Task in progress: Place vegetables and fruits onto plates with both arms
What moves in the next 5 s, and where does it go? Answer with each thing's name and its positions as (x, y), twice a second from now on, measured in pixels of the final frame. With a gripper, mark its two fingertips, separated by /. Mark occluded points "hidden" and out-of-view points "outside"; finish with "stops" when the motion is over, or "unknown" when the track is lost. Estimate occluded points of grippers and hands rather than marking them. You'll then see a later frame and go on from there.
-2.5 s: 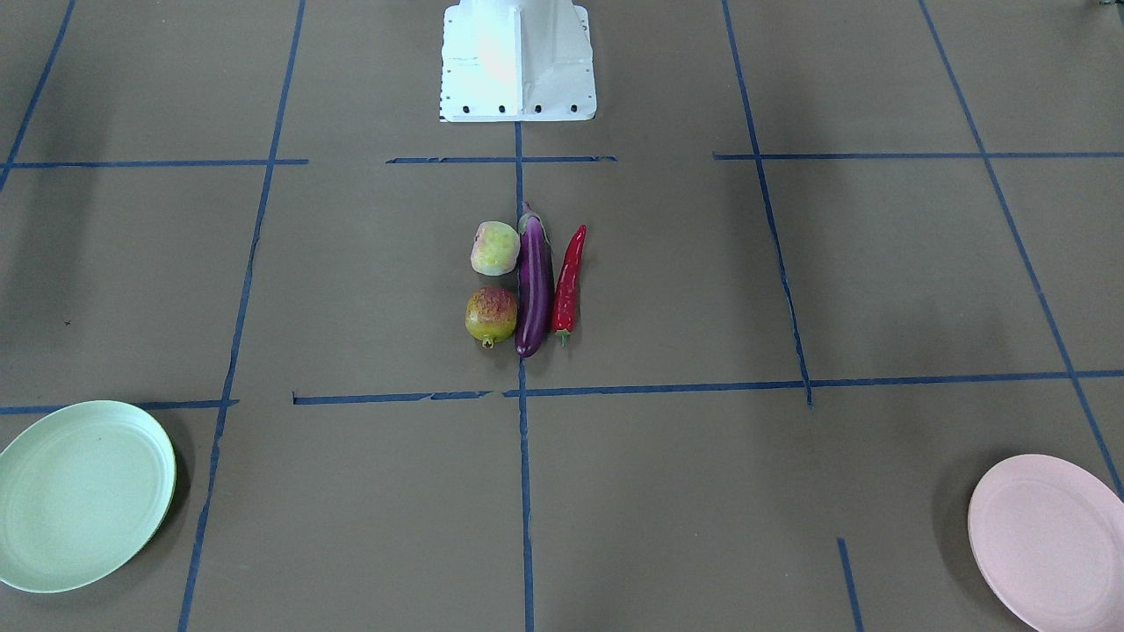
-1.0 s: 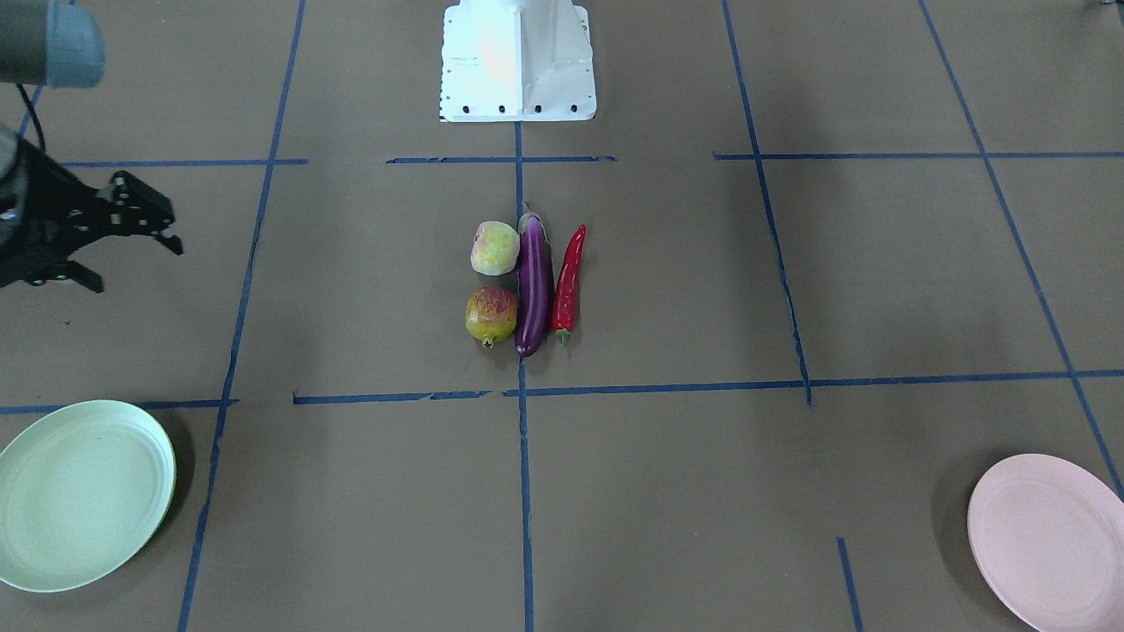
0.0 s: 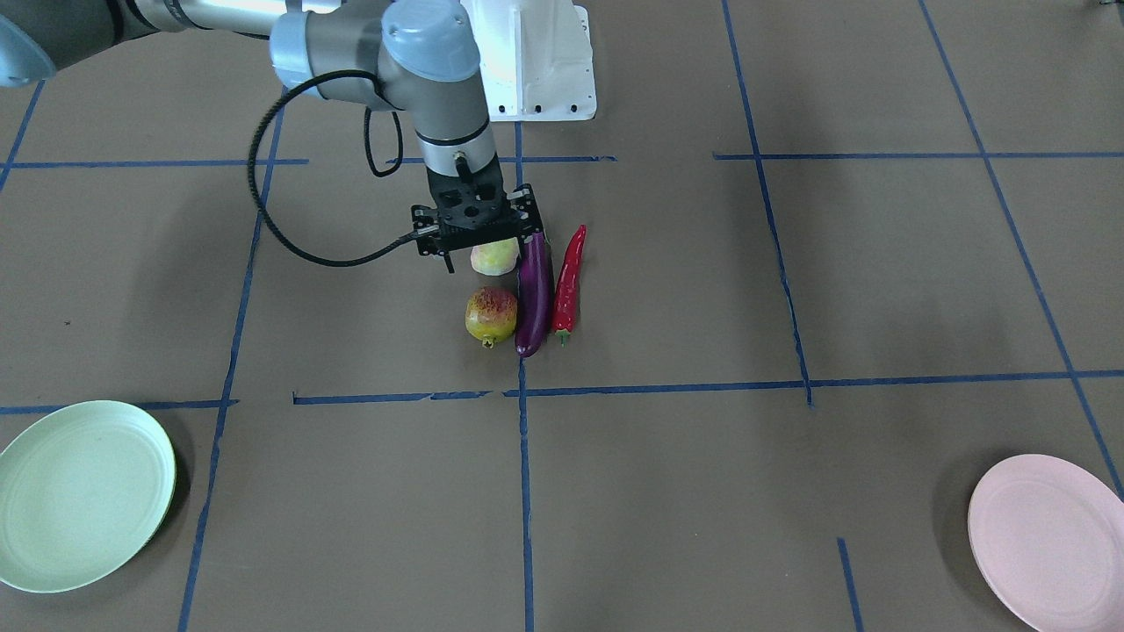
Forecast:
pale green peach: (495, 248) (495, 248) (495, 248) (488, 249) (475, 253) (455, 261) (304, 371) (127, 473) (81, 474) (60, 456) (53, 449)
robot's right gripper: (522, 258)/(456, 272) (532, 262)/(471, 270) (527, 255)/(468, 262) (526, 248)/(468, 255) (521, 237)/(478, 243) (487, 250)/(436, 259) (341, 354)/(279, 373) (157, 462)/(93, 494) (72, 457)/(12, 488) (76, 442)/(16, 472) (19, 443)/outside

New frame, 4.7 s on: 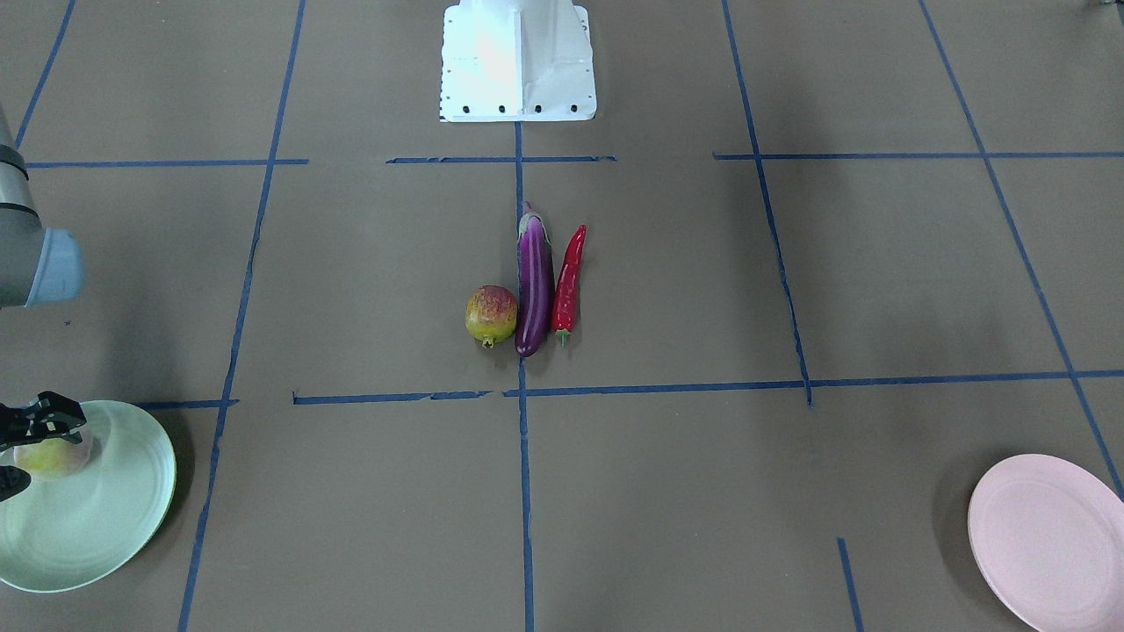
purple eggplant: (534, 283) (534, 283) (534, 283) (534, 283) (534, 283) (534, 283) (534, 283) (534, 283) (590, 291) (686, 321) (912, 444)
robot's left gripper: outside outside outside (1043, 251)/(975, 225) (797, 243)/(733, 226) (617, 219)/(555, 213) (560, 250)/(501, 253) (553, 261)/(500, 266) (551, 265)/(528, 267) (675, 283)/(654, 288) (896, 397)/(873, 404)
robot's right gripper: (72, 440)/(0, 473) outside outside outside outside outside outside outside outside outside outside

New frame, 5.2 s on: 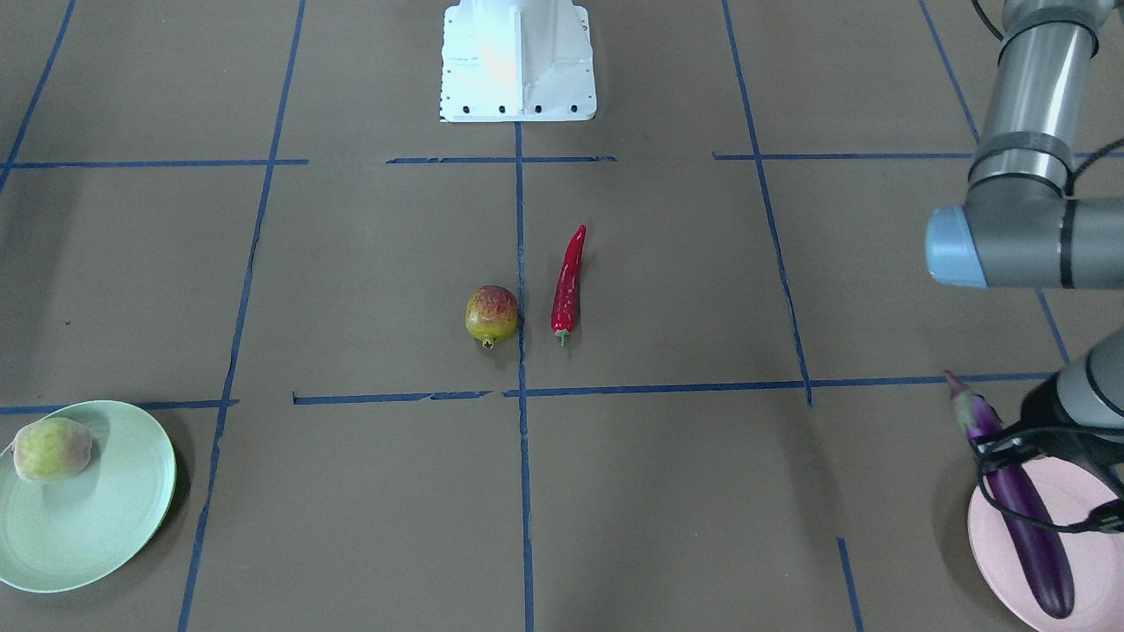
red-yellow pomegranate: (492, 314) (492, 314) (492, 314) (492, 314) (492, 314) (492, 314) (492, 314) (489, 317) (483, 324) (477, 331) (379, 377)
purple eggplant: (1019, 502) (1042, 511) (1066, 520) (1084, 527) stops
robot's left gripper: (1005, 458)/(981, 463) (1088, 490)/(1066, 494) (1097, 493)/(1064, 497) outside/(1070, 492) outside/(1082, 478) outside/(1080, 470) outside/(1079, 466) outside/(1076, 466) outside/(1074, 464) outside/(1073, 459) outside/(1068, 451)
robot's right gripper: outside outside outside outside (179, 342)/(98, 360) (396, 317)/(322, 326) (497, 319)/(429, 323) (523, 316)/(458, 320) (522, 317)/(460, 320) (514, 326)/(463, 330) (418, 390)/(359, 399)

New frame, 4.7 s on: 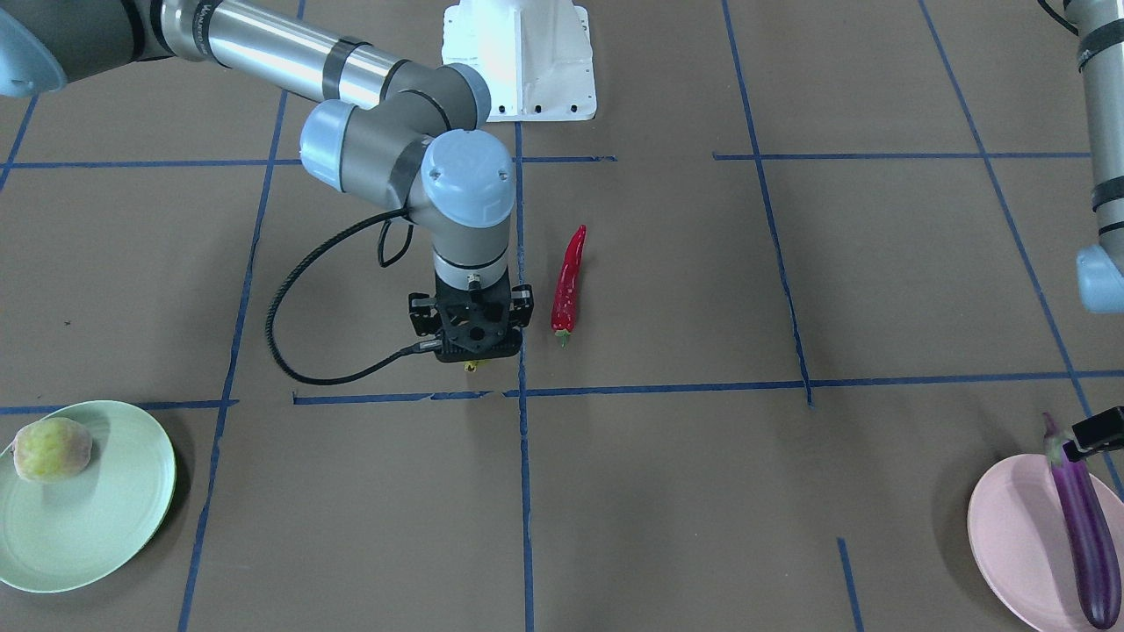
red-yellow pomegranate: (474, 334) (324, 403) (174, 472) (94, 505) stops
robot's left gripper: outside/(1072, 454) outside/(1065, 450) outside/(1062, 450) outside/(1060, 450) outside/(1059, 450) (1095, 453)/(1024, 437) (926, 427)/(862, 407) (774, 384)/(715, 371) (672, 341)/(610, 334) (594, 292)/(536, 288) (591, 294)/(537, 292)
robot's right gripper: (497, 342)/(445, 347) (345, 419)/(282, 434) (172, 479)/(104, 504) (118, 494)/(53, 520) (93, 497)/(9, 525) outside outside outside outside stops

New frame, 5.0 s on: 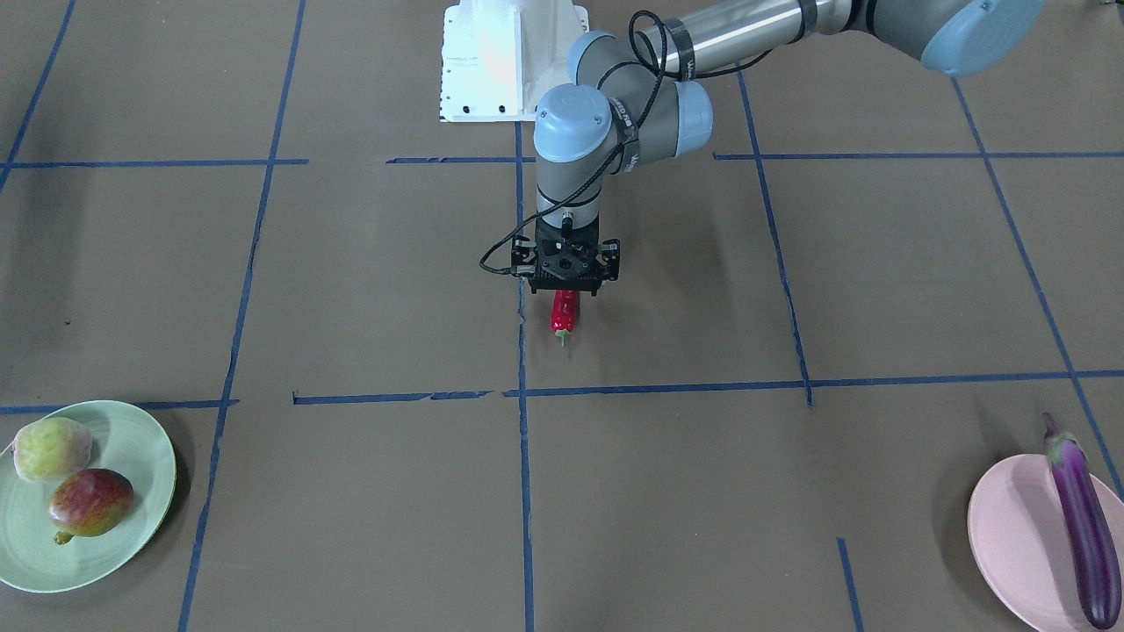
red chili pepper: (569, 284) (580, 299) (598, 318) (791, 407) (1004, 497) (1033, 515) (1034, 521) stops
robot's left gripper: (591, 294)/(536, 292) (585, 300)/(547, 299) (606, 332)/(585, 332) (815, 446)/(792, 450) (1028, 513)/(1002, 515) (1065, 526)/(1032, 527) (1105, 524)/(1025, 517) outside/(1090, 450) outside outside outside

